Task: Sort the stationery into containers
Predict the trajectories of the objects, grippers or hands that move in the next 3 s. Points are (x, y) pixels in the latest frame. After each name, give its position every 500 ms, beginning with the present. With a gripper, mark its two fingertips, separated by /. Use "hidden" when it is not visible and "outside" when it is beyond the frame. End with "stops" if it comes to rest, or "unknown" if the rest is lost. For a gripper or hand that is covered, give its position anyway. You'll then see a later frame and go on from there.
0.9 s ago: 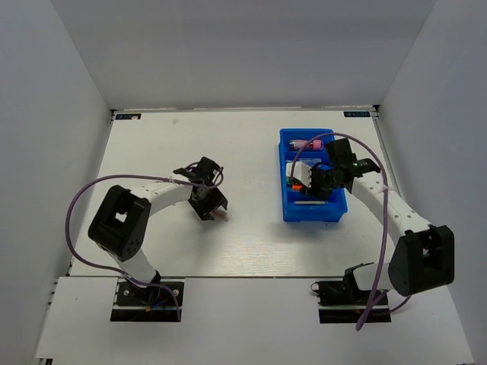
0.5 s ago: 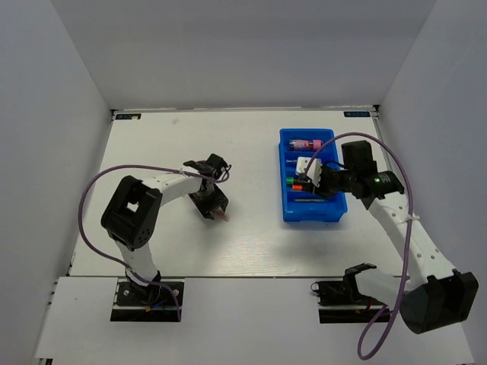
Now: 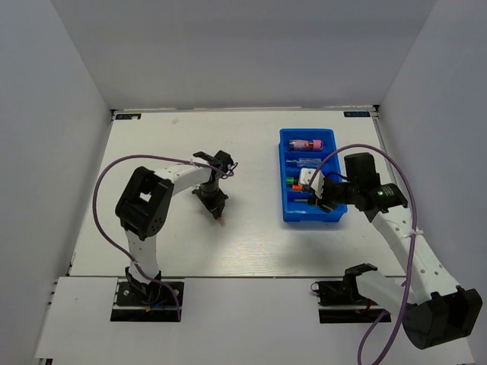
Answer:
small pale pink stick: (220, 218) (247, 199) (297, 179) (307, 189) (307, 199) stops
robot's left gripper: (217, 217)/(217, 217) (247, 195)/(247, 195) (304, 175)/(304, 175) (317, 185)/(317, 185) (310, 196)/(312, 199) (309, 197)/(309, 197) (277, 160)/(295, 168)
robot's right gripper: (305, 202)/(306, 191) (308, 196)/(308, 196) (312, 194)/(312, 194) (310, 198)/(315, 190) (311, 197)/(317, 187) (314, 194)/(314, 194) (313, 205)/(328, 181)

